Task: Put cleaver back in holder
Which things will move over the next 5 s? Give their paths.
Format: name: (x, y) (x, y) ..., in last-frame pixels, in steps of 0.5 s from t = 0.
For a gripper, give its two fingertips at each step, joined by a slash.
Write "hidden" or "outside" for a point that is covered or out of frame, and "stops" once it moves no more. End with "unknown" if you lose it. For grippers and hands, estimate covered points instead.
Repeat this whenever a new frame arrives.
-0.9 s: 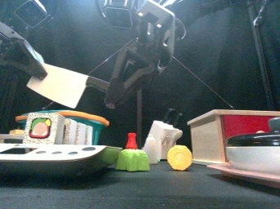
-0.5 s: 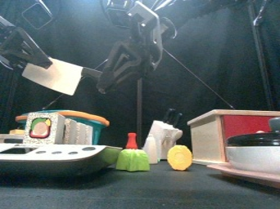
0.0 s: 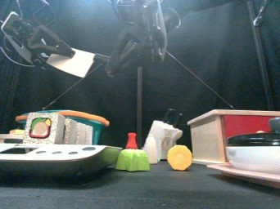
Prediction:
white toy cleaver with black handle: (77, 62) (102, 65) (131, 74) (157, 90) (169, 101) (172, 106) (173, 109) (173, 112) (170, 114) (168, 116) (167, 118)
left gripper: (73, 54)/(71, 57) (73, 48)/(77, 59) (73, 46)/(80, 61) (72, 49)/(79, 63) (71, 51)/(78, 65) (70, 52)/(78, 66) (70, 53)/(77, 67) (70, 53)/(77, 67) (70, 55)/(77, 69) stops
right gripper: (109, 73)/(112, 76) (131, 60)/(134, 64) (154, 59)/(158, 62) (174, 73)/(178, 74) (184, 85)/(188, 85) (187, 90)/(191, 89) (188, 93)/(192, 93) (186, 96)/(190, 96) (182, 97)/(185, 97) (178, 98)/(182, 98) (177, 99)/(181, 99)

